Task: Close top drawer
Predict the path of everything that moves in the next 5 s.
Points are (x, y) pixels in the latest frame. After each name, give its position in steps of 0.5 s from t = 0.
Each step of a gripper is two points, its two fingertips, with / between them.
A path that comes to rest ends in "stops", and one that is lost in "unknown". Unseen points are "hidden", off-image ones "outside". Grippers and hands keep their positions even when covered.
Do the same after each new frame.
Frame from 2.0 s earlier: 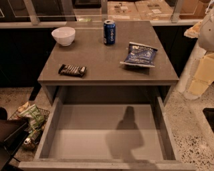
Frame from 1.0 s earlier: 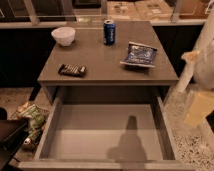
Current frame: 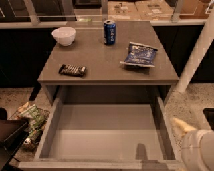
grey top drawer: (107, 130) (107, 130) (107, 130) (107, 130) (107, 130) (107, 131) (107, 134) (107, 135) (107, 134) (107, 127) (107, 121)
robot gripper with yellow fingers: (172, 120)/(177, 170) (166, 127)/(171, 170) (160, 134)/(165, 170) (152, 141)/(156, 170) (142, 150)/(147, 170) (136, 159)/(141, 170) (136, 163)/(140, 170) (137, 165)/(140, 170) (135, 164)/(139, 170) (132, 152)/(136, 170) (130, 144)/(133, 163)

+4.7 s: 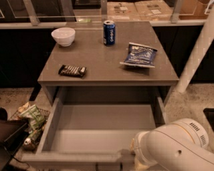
grey top drawer: (107, 124) (107, 120) (107, 115) (107, 110) (107, 106) (107, 102) (107, 99) (107, 96) (107, 93) (107, 92) (107, 91)
robot gripper with yellow fingers: (131, 149)/(136, 169) (129, 141)/(132, 160) (127, 135)/(130, 152) (126, 129)/(128, 143) (123, 122)/(126, 137) (120, 117)/(123, 130) (119, 114)/(121, 126) (118, 110)/(121, 122) (118, 106)/(119, 117) (117, 105)/(119, 115) (117, 104)/(118, 113)

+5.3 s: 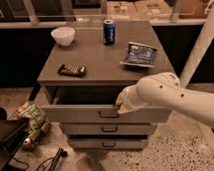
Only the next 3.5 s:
grey top drawer: (107, 91) (107, 90) (107, 90) (107, 90) (107, 90) (107, 90) (108, 90) (107, 87)
robot gripper with yellow fingers: (116, 103)/(118, 112) (118, 94)/(121, 101) (126, 97)/(128, 104) (134, 110)/(137, 118) (135, 123)/(137, 130) (133, 127)/(134, 133) (129, 120)/(130, 125) (128, 118)/(129, 123)

